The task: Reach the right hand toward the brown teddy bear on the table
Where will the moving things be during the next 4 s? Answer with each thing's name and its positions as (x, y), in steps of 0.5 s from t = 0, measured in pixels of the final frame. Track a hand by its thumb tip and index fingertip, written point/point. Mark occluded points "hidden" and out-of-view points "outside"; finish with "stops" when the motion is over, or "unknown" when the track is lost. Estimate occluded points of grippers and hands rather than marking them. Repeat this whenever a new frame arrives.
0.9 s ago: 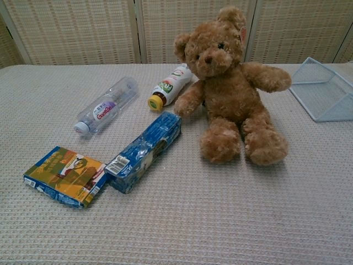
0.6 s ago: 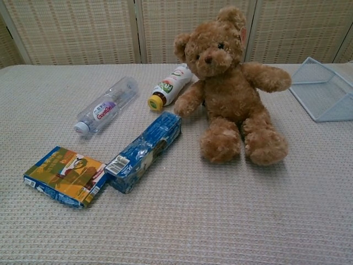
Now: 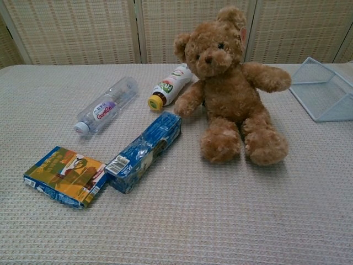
five-fingered robot hand: outside (301, 88)/(293, 57) (287, 89)/(280, 65) (276, 92)/(272, 70) (277, 93)/(274, 73) (281, 89)/(280, 70) (283, 87)/(282, 68) (279, 98)/(278, 78) (289, 88)/(302, 67)

